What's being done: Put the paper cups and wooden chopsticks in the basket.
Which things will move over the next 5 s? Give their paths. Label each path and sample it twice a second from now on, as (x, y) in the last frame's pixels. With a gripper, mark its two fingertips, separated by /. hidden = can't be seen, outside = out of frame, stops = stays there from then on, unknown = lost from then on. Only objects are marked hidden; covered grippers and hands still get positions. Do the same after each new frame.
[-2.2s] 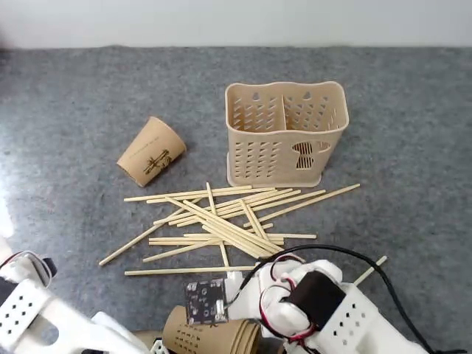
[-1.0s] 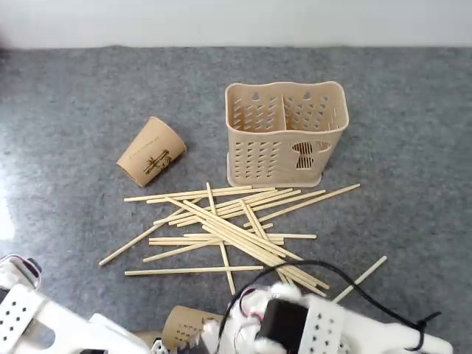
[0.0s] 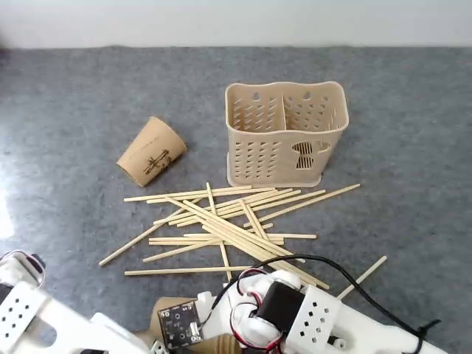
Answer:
nested pair of brown paper cups: (204, 329) (209, 327) (235, 265) (263, 207) (291, 154) (315, 113) (316, 106) (317, 98) (318, 94) (319, 105) (320, 105)
nested pair of brown paper cups: (189, 325) (190, 324) (215, 258) (235, 212) (245, 212) (254, 229) stops
wooden chopstick: (226, 227) (226, 227) (226, 227) (243, 209) (252, 202) stops
wooden chopstick: (244, 231) (244, 231) (244, 231) (262, 211) (272, 203) stops
wooden chopstick: (265, 253) (265, 253) (265, 253) (274, 243) (279, 237) stops
wooden chopstick: (265, 261) (265, 261) (265, 261) (267, 243) (269, 232) stops
left gripper: (29, 279)/(41, 268) (30, 279)/(41, 268) (46, 276)/(59, 264) (73, 270)/(87, 259) (80, 268)/(94, 258) stops
right gripper: (221, 320)/(225, 313) (229, 316)/(232, 308) (258, 256)/(263, 249) (287, 203)/(293, 198) (315, 153)/(322, 149) (339, 113)/(347, 108) (338, 102)/(346, 97) (345, 97)/(353, 92) (353, 96)/(362, 91) (356, 110)/(372, 99) (358, 115)/(381, 108)

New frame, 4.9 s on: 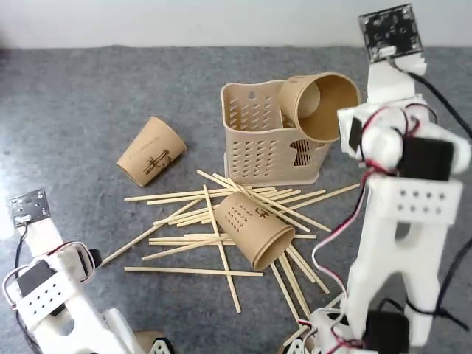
nested pair of brown paper cups: (319, 105) (322, 103) (322, 102) (305, 97) (312, 101) (311, 94) (307, 85) (303, 92) (308, 106) (311, 127) (313, 153)
beige plastic basket: (281, 133) (281, 133) (281, 133) (281, 133) (280, 132) (281, 132) (281, 132) (281, 129) (282, 132) (283, 140) (284, 152)
right gripper: (360, 118)/(383, 111) (352, 105)/(372, 99) (345, 100)/(353, 94) (329, 90)/(337, 86) (338, 96)/(346, 92) (334, 90)/(342, 86) (326, 82)/(334, 77) (320, 81)/(329, 77) (325, 95)/(335, 90) (326, 122)/(338, 114) (323, 158)/(339, 146)

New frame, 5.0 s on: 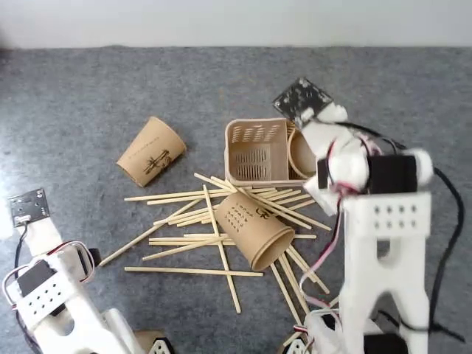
nested pair of brown paper cups: (313, 153) (313, 146) (308, 104) (310, 109) stops
nested pair of brown paper cups: (255, 229) (255, 229) (255, 229) (255, 229) (252, 230) (249, 231) (248, 236) (269, 200) (298, 157) (310, 132) (322, 107)
beige plastic basket: (284, 152) (283, 148) (280, 128) (281, 131) stops
wooden chopstick: (208, 242) (208, 242) (208, 242) (208, 242) (208, 242) (208, 242) (212, 252) stops
right gripper: (323, 158)/(339, 146) (316, 145)/(333, 133) (320, 142)/(339, 128) (303, 197)/(323, 181) (283, 217)/(300, 200) (264, 237)/(277, 220) (270, 233)/(277, 227) (295, 201)/(303, 194) (322, 159)/(330, 153) (334, 129)/(342, 123) (347, 99)/(355, 94)

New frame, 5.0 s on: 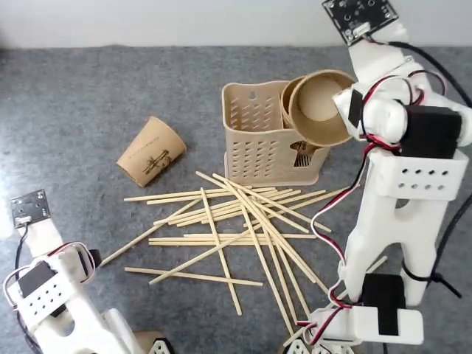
nested pair of brown paper cups: (322, 107) (322, 93) (319, 85) (319, 81) (310, 91) (312, 102) stops
left gripper: (81, 270)/(96, 260) (81, 270)/(96, 260) (81, 270)/(96, 260) (81, 270)/(96, 260) (81, 270)/(96, 260) (81, 270)/(96, 260) (81, 254)/(102, 244) (82, 203)/(115, 198) (93, 169)/(132, 168) (108, 129)/(145, 137) (138, 117)/(172, 128)
right gripper: (347, 99)/(355, 94) (345, 90)/(353, 84) (337, 82)/(345, 76) (337, 81)/(345, 76) (331, 87)/(347, 79) (332, 93)/(355, 83) (346, 123)/(370, 114) (352, 169)/(373, 161) (355, 188)/(374, 181) (356, 237)/(372, 236) (357, 243)/(372, 245)

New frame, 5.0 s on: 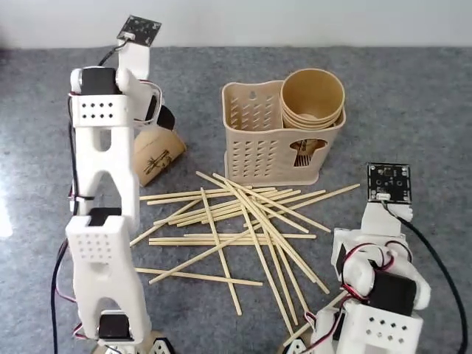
single brown paper cup: (152, 150) (150, 152) (119, 162) (113, 151) (131, 121) (168, 106) (137, 106) (58, 103) (43, 127) (29, 152) (17, 172)
left gripper: (138, 117)/(172, 128) (149, 127)/(177, 137) (124, 136)/(134, 140) (116, 124)/(121, 126) (128, 94)/(134, 96) (163, 70)/(169, 71) (132, 68)/(139, 68) (53, 74)/(60, 74) (41, 109)/(47, 109) (28, 143)/(34, 144) (17, 171)/(23, 173)

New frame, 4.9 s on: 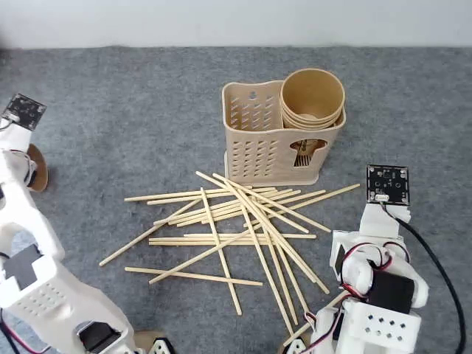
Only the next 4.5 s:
single brown paper cup: (17, 171) (28, 165) (89, 118) (161, 81) (245, 80) (315, 86) (319, 89) (321, 88) (318, 92) (315, 95)
left gripper: (18, 171)/(24, 173) (21, 161)/(28, 162) (68, 109)/(74, 110) (127, 67)/(135, 67) (210, 61)/(218, 62) (280, 60)/(288, 61) (288, 70)/(296, 72) (279, 49)/(323, 60) (281, 61)/(322, 70) (283, 72)/(322, 80)

